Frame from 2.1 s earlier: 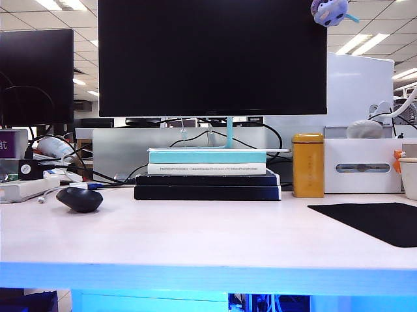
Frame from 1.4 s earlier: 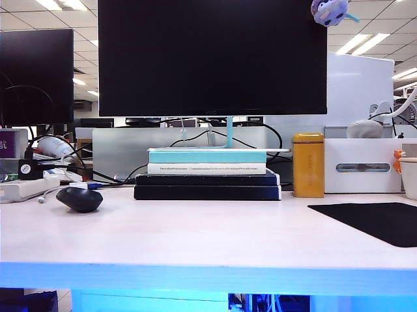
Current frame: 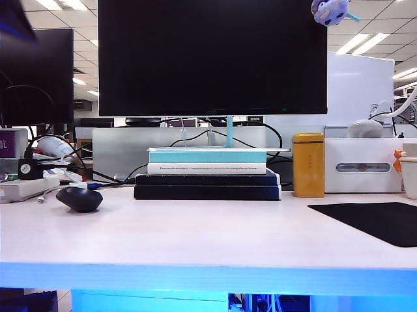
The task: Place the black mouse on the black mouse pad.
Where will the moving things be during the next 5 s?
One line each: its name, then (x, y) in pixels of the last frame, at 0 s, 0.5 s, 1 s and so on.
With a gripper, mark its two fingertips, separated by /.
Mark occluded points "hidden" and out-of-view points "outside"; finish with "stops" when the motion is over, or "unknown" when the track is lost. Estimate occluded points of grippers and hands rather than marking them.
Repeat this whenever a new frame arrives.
black mouse: (79, 200) (79, 200) (79, 200) (79, 200) (79, 200) (86, 198) (113, 195) (136, 197) (133, 197) (137, 196) (148, 195)
robot's left gripper: (36, 44)/(37, 44) (94, 121)/(96, 120) (63, 164)/(111, 151) (56, 191)/(107, 180) (53, 207)/(104, 197) (57, 206)/(99, 198) (111, 192)/(133, 181) (119, 194)/(155, 171) (107, 207)/(149, 184) (100, 211)/(144, 189) (132, 173)/(172, 152)

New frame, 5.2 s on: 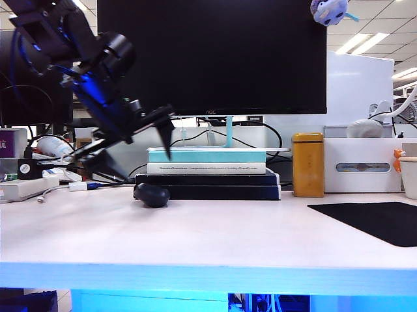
black mouse: (151, 195) (144, 194) (127, 192) (124, 192) (124, 192) (124, 192) (124, 192) (126, 192) (139, 188) (182, 142) (230, 70)
robot's left gripper: (130, 180)/(171, 160) (154, 185)/(192, 162) (133, 194)/(176, 178) (105, 125)/(143, 139) (117, 170)/(156, 153) (96, 180)/(132, 160) (111, 196)/(144, 174) (112, 206)/(146, 183) (124, 204)/(150, 190) (168, 151)/(192, 134) (226, 88)/(232, 53)

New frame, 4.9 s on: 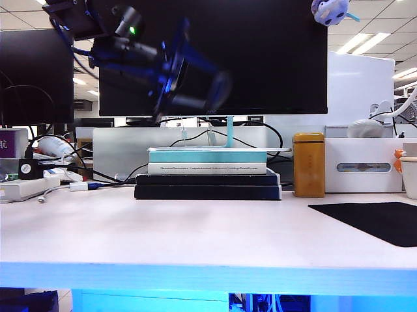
black mouse: (219, 91) (262, 10) hidden hidden hidden hidden hidden hidden (415, 135) (408, 186) (398, 201)
robot's left gripper: (215, 110)/(226, 79) (269, 17)/outside outside outside outside outside outside outside outside outside outside
robot's right gripper: outside outside outside outside outside outside outside (382, 39)/outside (392, 139)/outside (381, 196)/outside (377, 205)/(412, 206)

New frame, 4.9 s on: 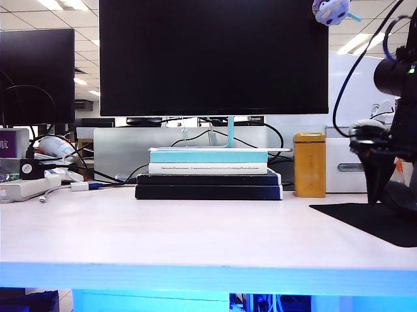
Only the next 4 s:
black mouse: (399, 200) (394, 204) stops
robot's right gripper: (378, 202)/(413, 203) (367, 196)/(416, 198) outside outside outside outside outside outside outside

